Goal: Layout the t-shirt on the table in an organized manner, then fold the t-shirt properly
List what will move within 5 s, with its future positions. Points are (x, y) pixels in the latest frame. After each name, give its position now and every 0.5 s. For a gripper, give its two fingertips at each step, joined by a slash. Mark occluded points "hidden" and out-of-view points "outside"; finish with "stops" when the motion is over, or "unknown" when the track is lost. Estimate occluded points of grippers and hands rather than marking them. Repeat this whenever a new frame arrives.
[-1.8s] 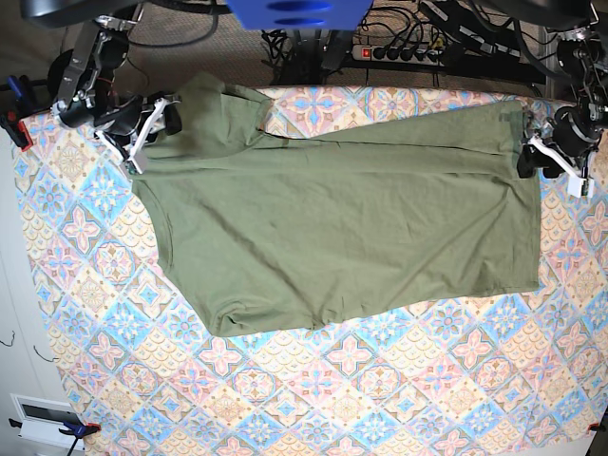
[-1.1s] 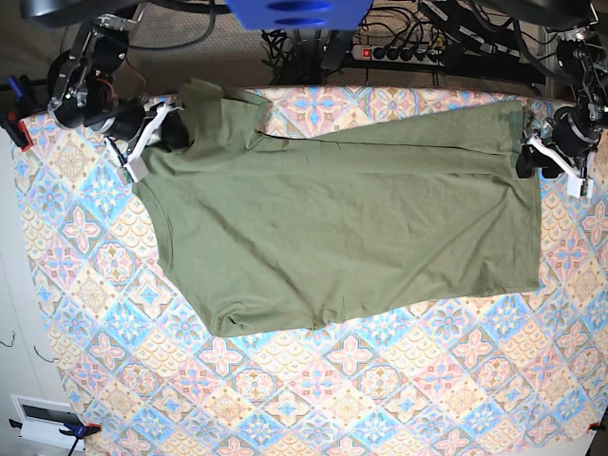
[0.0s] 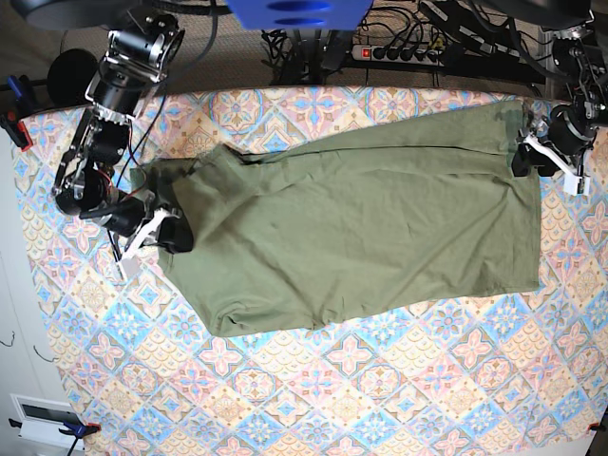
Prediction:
olive green t-shirt: (351, 219) (351, 219) (351, 219) (351, 219) (351, 219) (352, 219) (353, 217) (352, 210) (346, 193) (338, 184) (336, 183)
robot's left gripper: (534, 165)/(512, 164) (539, 159)/(517, 157) (553, 138)/(531, 136) (529, 121)/(508, 120) (521, 120)/(499, 121) (513, 124)/(501, 125) (509, 121)/(507, 122) (534, 128)/(532, 128) (543, 118)/(541, 117) (558, 122)/(539, 120) (586, 155)/(560, 157)
robot's right gripper: (191, 234)/(190, 235) (191, 225)/(179, 226) (156, 219)/(142, 220) (154, 188)/(139, 191) (154, 180)/(140, 183) (164, 179)/(149, 183) (159, 179)/(144, 181) (159, 156)/(156, 157) (154, 120)/(150, 121) (139, 118)/(121, 124) (120, 128)/(102, 132)

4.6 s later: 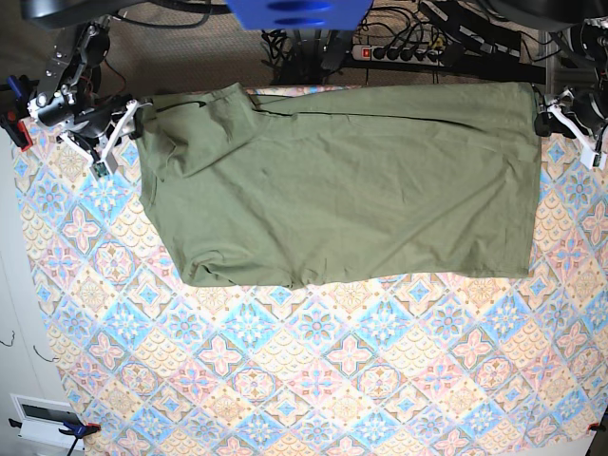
robot's left gripper: (559, 124)/(534, 121) (589, 174)/(563, 177) (579, 236)/(551, 241) (542, 251)/(515, 258) (519, 254)/(492, 262) (523, 253)/(497, 263) (530, 242)/(505, 253) (506, 240)/(490, 245) (492, 237)/(490, 237) (492, 215)/(491, 215) (494, 209)/(492, 209)
robot's right gripper: (135, 119)/(118, 124) (119, 160)/(102, 165) (134, 212)/(117, 216) (140, 221)/(124, 224) (141, 222)/(124, 225) (143, 221)/(127, 225) (160, 223)/(144, 227) (160, 223)/(144, 227) (148, 256)/(131, 262) (199, 272)/(184, 279) (201, 270)/(186, 274)

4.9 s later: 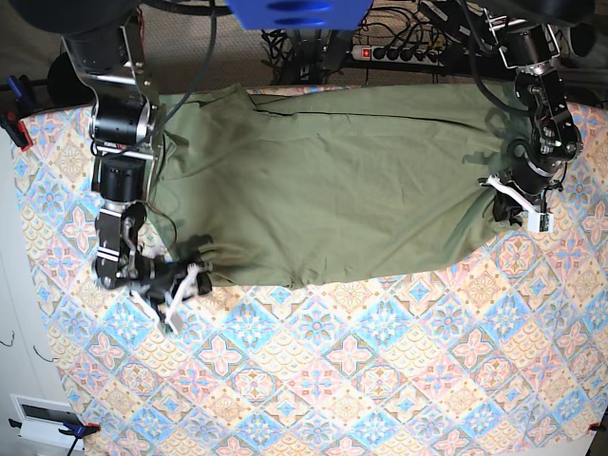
olive green t-shirt: (332, 180) (332, 180) (332, 180) (333, 182) (341, 187) (348, 177) (348, 166) (341, 156) (325, 150) stops
robot's left gripper: (494, 210)/(492, 210) (493, 209)/(492, 209) (494, 211)/(492, 211) (494, 225)/(493, 225) (508, 229)/(507, 229) (549, 217)/(548, 217) (554, 195)/(552, 195) (551, 168)/(550, 168) (528, 140)/(527, 140) (536, 147)/(518, 145) (546, 156)/(529, 157)
robot's right gripper: (206, 280)/(191, 285) (201, 270)/(186, 274) (193, 262)/(179, 267) (187, 279)/(186, 280) (187, 274)/(185, 274) (177, 260)/(176, 260) (165, 241)/(163, 241) (161, 203)/(160, 204) (162, 179)/(160, 179) (161, 179)/(150, 184) (170, 239)/(156, 247)

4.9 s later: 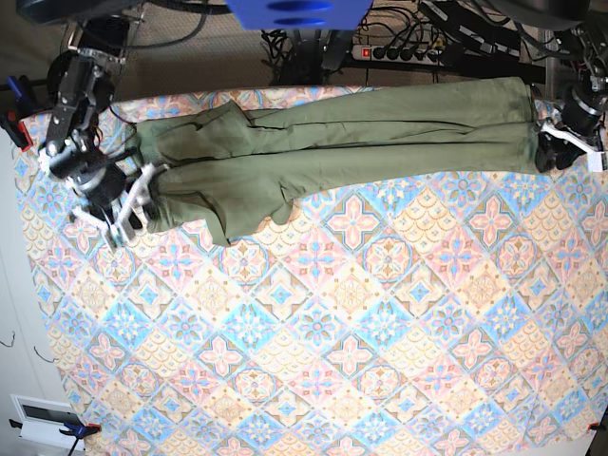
olive green t-shirt: (325, 150) (325, 150) (325, 150) (325, 151) (327, 149) (329, 147) (330, 146) (330, 146) (330, 146) (330, 147) (340, 151)
robot's left gripper: (549, 160)/(532, 161) (544, 158)/(524, 159) (544, 158)/(524, 159) (545, 162)/(524, 163) (545, 162)/(525, 163) (544, 162)/(524, 163) (545, 150)/(524, 149) (544, 131)/(523, 130) (526, 120)/(503, 118) (502, 117)/(495, 117) (524, 138)/(522, 138)
robot's right gripper: (156, 208)/(142, 215) (223, 244)/(206, 256) (222, 217)/(206, 227) (225, 242)/(223, 243) (222, 170)/(220, 171) (208, 119)/(206, 121) (181, 134)/(163, 145) (188, 152)/(170, 164) (188, 152)/(170, 163) (187, 161)/(170, 172) (187, 165)/(169, 176)

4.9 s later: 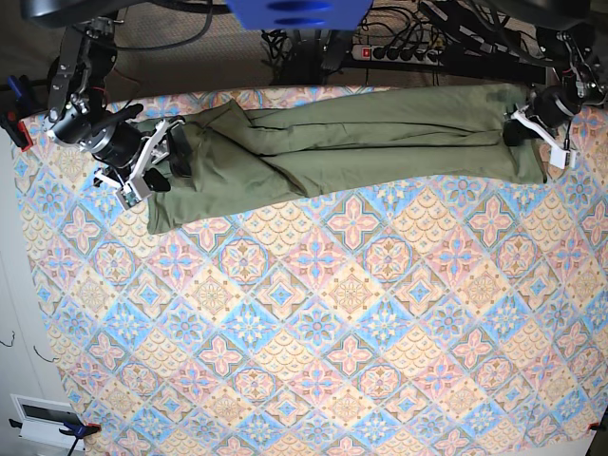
olive green t-shirt: (333, 149) (370, 157) (354, 157) (339, 156) (332, 156) (335, 156) (340, 157) (342, 158) (342, 158) (329, 157) (318, 157)
robot's left gripper: (509, 132)/(507, 132) (568, 176)/(566, 176) (514, 168)/(512, 168) (461, 165)/(459, 165) (427, 170)/(424, 169) (445, 175)/(421, 168) (475, 178)/(451, 173) (423, 189)/(399, 180) (488, 188)/(465, 179) (471, 171)/(447, 164) (479, 181)/(454, 174)
robot's right gripper: (187, 165)/(169, 176) (187, 170)/(169, 182) (184, 170)/(167, 182) (184, 171)/(166, 182) (183, 174)/(165, 186) (183, 174)/(165, 186) (183, 181)/(165, 193) (183, 188)/(165, 200) (183, 188)/(165, 200) (186, 184)/(168, 196) (186, 183)/(168, 195)

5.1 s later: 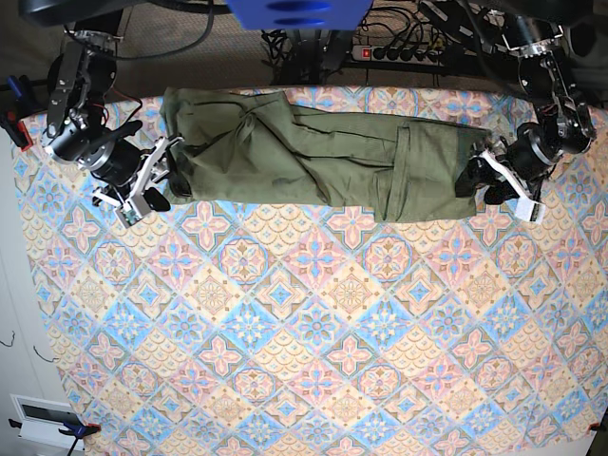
robot's left gripper: (481, 188)/(456, 181) (420, 169)/(394, 159) (394, 165)/(378, 161) (380, 171)/(379, 171) (340, 167)/(339, 167) (345, 163)/(331, 158) (430, 186)/(411, 181) (435, 168)/(418, 165) stops
robot's right gripper: (186, 183)/(168, 195) (186, 183)/(169, 195) (187, 183)/(169, 195) (187, 182)/(169, 194) (186, 183)/(168, 195) (186, 183)/(168, 195) (186, 184)/(168, 195) (184, 164)/(168, 174) (190, 147)/(162, 162) (208, 140)/(182, 150) (222, 136)/(209, 141)

